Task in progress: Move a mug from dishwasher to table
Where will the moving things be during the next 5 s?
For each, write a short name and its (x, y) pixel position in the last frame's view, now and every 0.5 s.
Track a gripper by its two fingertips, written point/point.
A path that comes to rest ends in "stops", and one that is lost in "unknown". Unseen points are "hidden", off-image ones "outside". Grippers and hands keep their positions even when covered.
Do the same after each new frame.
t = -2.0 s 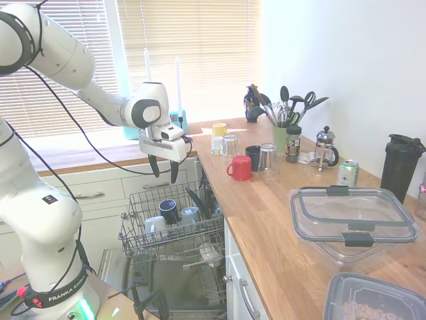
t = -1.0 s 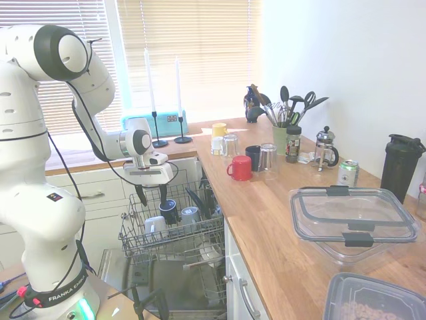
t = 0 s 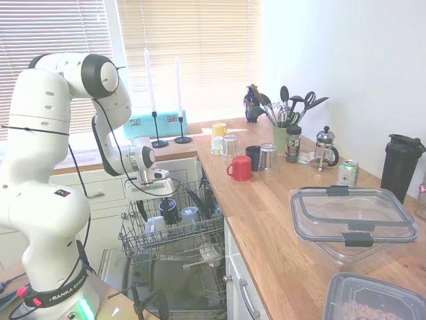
white mug: (156, 229) (156, 228) (157, 225) (159, 223) (161, 224) (162, 226) (162, 225) (164, 223) (166, 222) (167, 216) (168, 206)
gray wire dishwasher rack: (174, 223) (174, 223) (175, 223) (177, 222) (179, 221) (179, 221) (180, 221) (180, 221) stops
gripper: (166, 217)/(148, 220) (167, 223)/(149, 225) (168, 227)/(151, 229) (171, 226)/(154, 228) (172, 230)/(155, 231) (173, 232)/(155, 233) (169, 234)/(155, 234) (167, 234)/(161, 235) (167, 233)/(165, 234) (167, 225)/(165, 225) (166, 209)/(164, 209)

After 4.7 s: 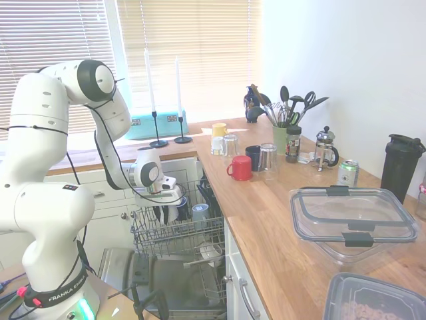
white mug: (168, 213) (169, 202) (170, 191) (176, 172) (186, 148) (197, 141) (203, 148) (208, 152) (213, 153) stops
gripper: (166, 221)/(164, 221) (166, 207)/(165, 207) (166, 197)/(164, 197) (168, 177)/(166, 177) (180, 156)/(178, 155) (191, 148)/(189, 148) (196, 153)/(194, 153) (201, 159)/(200, 159) (208, 161)/(206, 160) (210, 163)/(208, 163) (211, 162)/(205, 162)

